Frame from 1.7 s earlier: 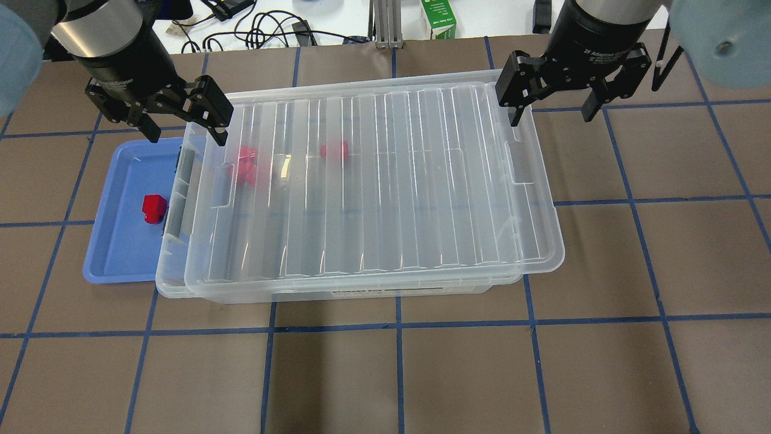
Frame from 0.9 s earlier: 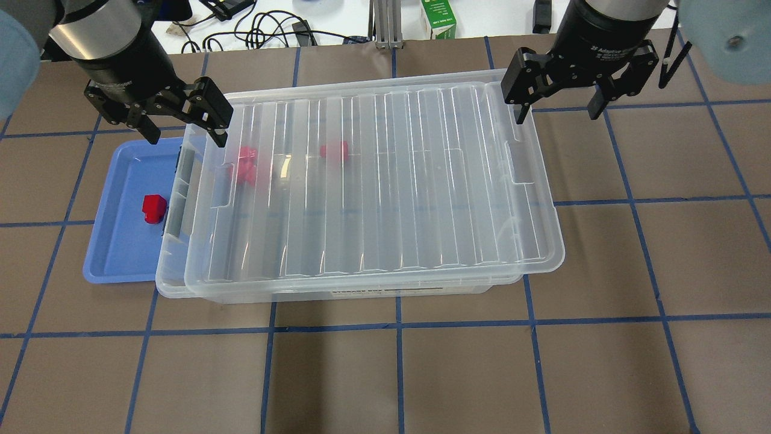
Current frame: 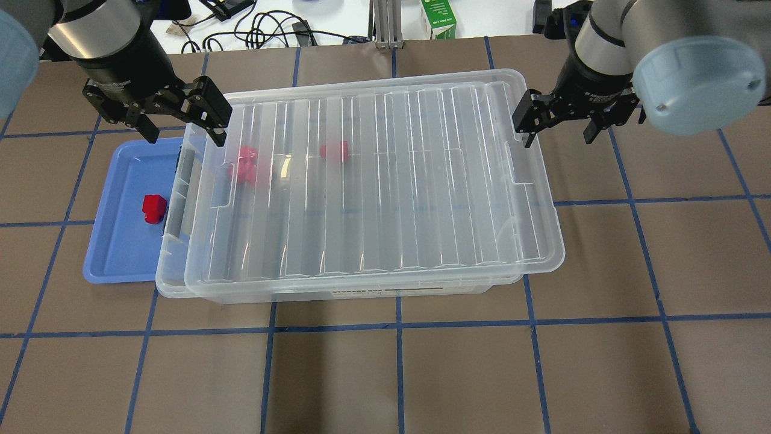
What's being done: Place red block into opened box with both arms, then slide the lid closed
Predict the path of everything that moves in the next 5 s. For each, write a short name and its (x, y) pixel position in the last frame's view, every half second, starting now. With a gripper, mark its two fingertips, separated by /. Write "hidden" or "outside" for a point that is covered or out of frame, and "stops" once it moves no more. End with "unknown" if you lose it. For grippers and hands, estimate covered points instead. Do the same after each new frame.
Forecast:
clear plastic lid: (372, 183) (385, 183) (411, 180) (464, 179) (479, 178) stops
red block: (153, 209) (153, 209) (153, 209) (153, 209) (153, 209) (153, 209) (153, 209) (153, 209) (153, 210) (131, 179) (107, 145)
robot's left gripper: (159, 138)/(221, 141) (159, 139)/(221, 141) (156, 138)/(217, 141) (97, 143)/(156, 137) (74, 148)/(122, 146) (89, 167)/(130, 168) (111, 178)/(149, 177) (136, 201)/(172, 201) (142, 210)/(170, 209) (141, 202)/(155, 202) (103, 145)/(120, 145)
robot's right gripper: (524, 147)/(577, 143) (525, 157)/(575, 152) (568, 158)/(621, 147) (625, 160)/(680, 147) (638, 161)/(695, 149) (640, 152)/(698, 139) (646, 115)/(712, 99) (586, 95)/(655, 90) (521, 110)/(588, 112) (516, 116)/(582, 118) (518, 116)/(584, 118)

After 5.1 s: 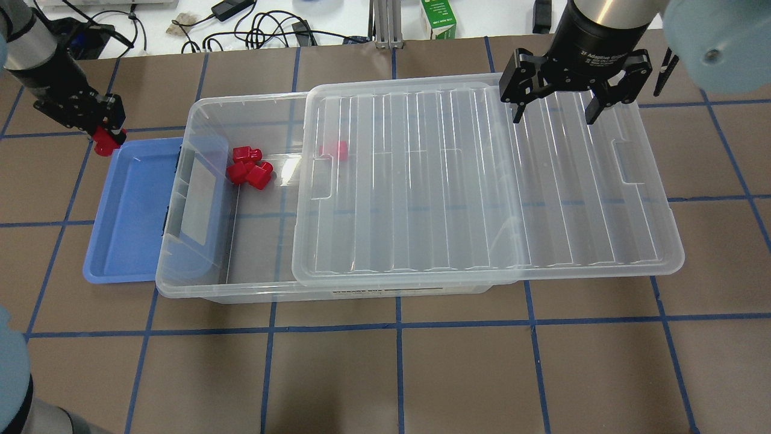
red block: (105, 141) (174, 157) (229, 179) (243, 211) (248, 231) (251, 239) (257, 247) stops
robot's left gripper: (107, 141)/(124, 141) (191, 147)/(211, 147) (228, 181)/(246, 182) (241, 213)/(258, 214) (245, 233)/(261, 233) (248, 246)/(264, 246) (244, 245)/(267, 246) (218, 199)/(264, 200) (199, 143)/(254, 146) (170, 127)/(232, 132) (162, 126)/(226, 131)
robot's right gripper: (518, 116)/(585, 118) (519, 116)/(585, 117) (519, 116)/(586, 117) (520, 115)/(586, 116) (525, 112)/(592, 113) (544, 109)/(611, 109) (633, 109)/(698, 101) (698, 122)/(760, 108) (720, 155)/outside (689, 176)/(744, 172) (655, 177)/(708, 175)

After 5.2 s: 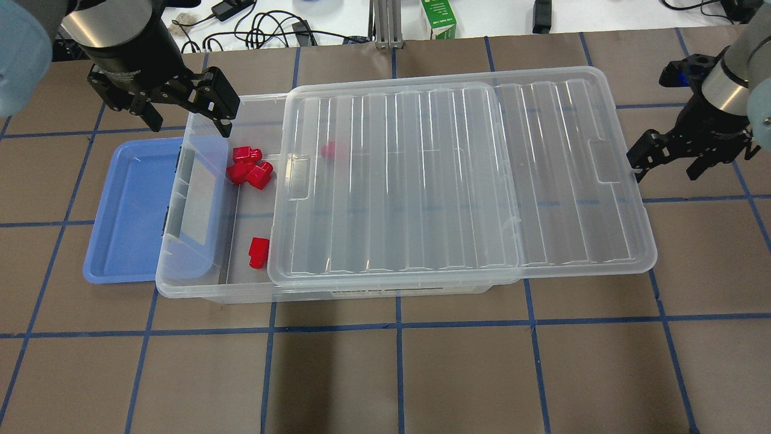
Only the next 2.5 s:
clear plastic lid: (457, 178) (404, 181) (358, 184) stops
robot's right gripper: (635, 176)/(687, 174) (571, 168)/(622, 165) (533, 163)/(582, 157) (546, 122)/(603, 115) (524, 101)/(591, 96) (507, 106)/(573, 100)

